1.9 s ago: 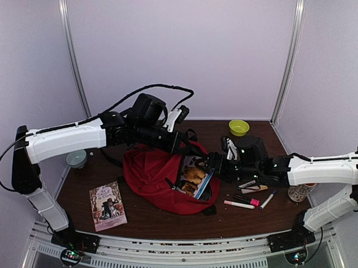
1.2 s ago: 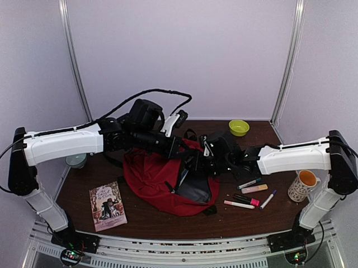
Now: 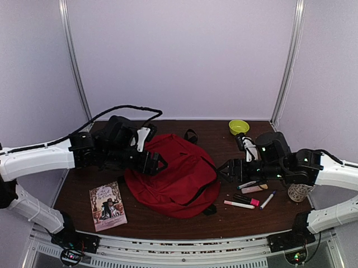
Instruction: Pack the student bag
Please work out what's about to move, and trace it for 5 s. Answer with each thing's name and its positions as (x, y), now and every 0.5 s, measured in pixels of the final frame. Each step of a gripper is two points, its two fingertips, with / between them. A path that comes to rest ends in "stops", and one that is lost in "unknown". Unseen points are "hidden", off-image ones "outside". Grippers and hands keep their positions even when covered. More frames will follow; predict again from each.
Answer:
pink paperback book: (108, 206) (108, 206) (108, 206) (108, 206) (114, 203) (117, 203) (117, 203) (116, 203) (111, 202) (109, 190) (128, 164)
robot's left gripper: (150, 160)/(167, 165) (97, 178)/(120, 181) (83, 202)/(104, 198) (89, 213)/(108, 207) (99, 206)/(114, 200) (102, 207)/(112, 202) (101, 210)/(110, 205) (101, 210)/(109, 206) (100, 210)/(107, 206) (91, 196)/(102, 190) (82, 176)/(94, 170)
robot's right gripper: (217, 171)/(233, 170) (217, 170)/(232, 169) (212, 173)/(227, 171) (173, 180)/(190, 175) (133, 197)/(149, 193) (123, 205)/(139, 203) (123, 208)/(140, 207) (118, 210)/(132, 210) (117, 212)/(119, 212) (113, 210)/(114, 210) (134, 179)/(135, 178)

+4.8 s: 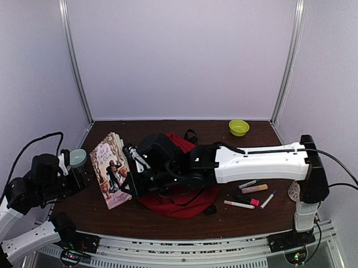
pink paperback book: (111, 170) (161, 151) (200, 144) (229, 148) (246, 155) (250, 155) (252, 155) (253, 155) (253, 156) (255, 157) (257, 158)
robot's left gripper: (84, 181)/(95, 174) (87, 170)/(100, 165) (102, 161)/(114, 159) (125, 158)/(137, 161) (178, 171)/(190, 184) (193, 177)/(204, 191) (192, 175)/(198, 181) (193, 176)/(193, 176) (192, 170)/(192, 170) (193, 167)/(205, 179) (200, 182)/(206, 190)
robot's right gripper: (122, 188)/(124, 188) (171, 171)/(173, 171) (214, 161)/(215, 161) (239, 169)/(240, 169) (253, 175)/(254, 175) (256, 175)/(258, 175) (257, 175)/(258, 175) (257, 175)/(259, 175) (258, 176)/(259, 176) (260, 176)/(261, 176) (261, 177)/(263, 177)

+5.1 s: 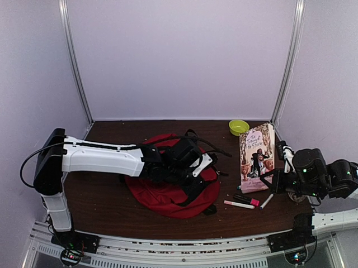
blue-edged book with dog cover: hidden (183, 179) (183, 179) hidden hidden hidden hidden hidden hidden hidden (179, 185)
pink paperback book: (257, 158) (252, 160) (237, 170) (223, 182) (209, 192) (197, 202) (192, 196) (188, 186) (181, 177) (174, 172) (168, 174)
robot's left gripper: (199, 181)/(203, 185) (189, 169)/(189, 169) (180, 160)/(180, 160) (178, 156)/(178, 156) (179, 158)/(180, 159) (184, 163)/(184, 163) (185, 165)/(185, 166) (186, 168)/(186, 168) (187, 169)/(188, 169) (181, 165)/(181, 165) (177, 164)/(177, 164)
robot's right gripper: (261, 177)/(263, 177) (259, 179)/(261, 179) (245, 189)/(246, 189) (238, 198)/(239, 198) (222, 208)/(222, 208) (208, 217)/(208, 218) (202, 211)/(203, 212) (199, 195)/(200, 196) (193, 186)/(194, 187) (185, 179)/(186, 179) (176, 174)/(183, 174)

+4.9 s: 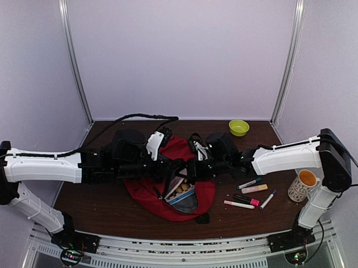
pink paperback book: (167, 173) (169, 181) (169, 182) (169, 182) (168, 183) (168, 183) hidden hidden hidden hidden hidden
robot's left gripper: (177, 164)/(177, 164) (176, 165)/(177, 165) (180, 169)/(180, 169) (175, 180)/(175, 180) (167, 183)/(168, 183) (176, 180)/(183, 185) (196, 169)/(203, 173) (203, 178)/(207, 179) (189, 172)/(192, 173) stops
robot's right gripper: (176, 173)/(181, 174) (191, 170)/(203, 168) (221, 165)/(237, 159) (234, 189)/(249, 182) (231, 202)/(244, 195) (212, 178)/(226, 176) (227, 155)/(240, 157) (221, 165)/(230, 166) (213, 181)/(220, 182) (210, 183)/(214, 184) (211, 183)/(214, 184)

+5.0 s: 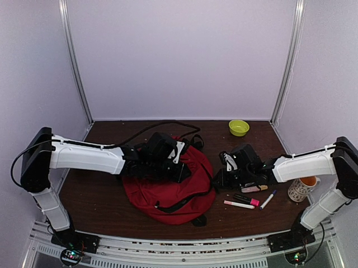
red backpack: (169, 180) (168, 180) (168, 180) (168, 180) (168, 181) (168, 182) (168, 183) (168, 184) (169, 186) stops
robot's left gripper: (188, 173)/(191, 174) (196, 161)/(201, 162) (194, 160)/(199, 161) (201, 161)/(207, 162) (205, 169)/(217, 171) (209, 176)/(210, 177) (207, 180)/(208, 180) (202, 177)/(218, 179) (215, 186)/(223, 189) (218, 189)/(218, 189) (214, 184)/(214, 184)
robot's right gripper: (211, 183)/(213, 183) (213, 182)/(219, 182) (214, 195)/(221, 194) (212, 191)/(215, 191) (215, 189)/(215, 189) (213, 197)/(213, 197) (207, 203)/(207, 203) (207, 208)/(207, 208) (210, 210)/(210, 209) (210, 213)/(210, 213) (199, 217)/(199, 217)

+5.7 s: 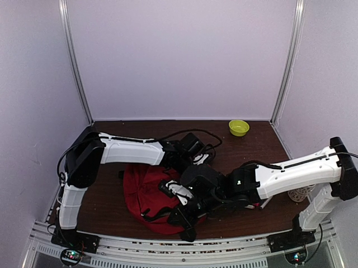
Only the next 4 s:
robot's left gripper: (208, 186)/(208, 186) (196, 168)/(201, 169) (173, 161)/(182, 166) (163, 195)/(168, 201) (167, 211)/(172, 216) (169, 214)/(174, 218) (175, 216)/(175, 216) (172, 211)/(172, 211) (169, 211)/(169, 211)
robot's right gripper: (167, 223)/(168, 223) (160, 229)/(167, 217) (210, 187)/(219, 179) (214, 185)/(225, 186) (208, 186)/(219, 187) (208, 186)/(218, 187) (208, 186)/(218, 187) (197, 202)/(212, 204) (200, 201)/(200, 201)

